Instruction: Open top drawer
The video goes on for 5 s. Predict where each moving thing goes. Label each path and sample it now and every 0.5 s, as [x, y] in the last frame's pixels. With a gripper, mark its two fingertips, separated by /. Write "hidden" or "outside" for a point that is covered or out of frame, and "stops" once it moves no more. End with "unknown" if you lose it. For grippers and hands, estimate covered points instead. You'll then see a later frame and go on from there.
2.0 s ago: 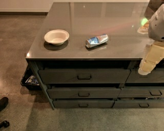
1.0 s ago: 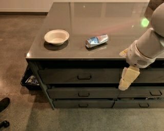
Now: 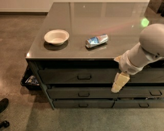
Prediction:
robot gripper: [115, 60]/[114, 91] [109, 62]/[111, 93] [107, 63]/[108, 93] [104, 64]/[105, 94] [101, 65]/[103, 94] [99, 66]/[101, 94] [99, 66]/[100, 92] [98, 67]/[100, 93] [97, 68]/[100, 94] [97, 68]/[99, 94] [97, 68]/[99, 95]

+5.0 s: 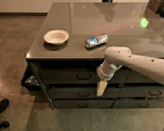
gray drawer with metal handle: [84, 75] [84, 76] [84, 76] [85, 77] [85, 78] [85, 79] [85, 81] [85, 87] [85, 90] [85, 91] [86, 95]
robot gripper: [97, 68]/[99, 95] [97, 68]/[99, 95] [97, 69]/[99, 96] [97, 70]/[99, 97] [97, 71]/[99, 97] [97, 73]/[100, 100] [98, 77]/[100, 106] [99, 87]/[103, 118] [100, 91]/[104, 122] [99, 95]/[104, 127] [99, 104]/[104, 130]

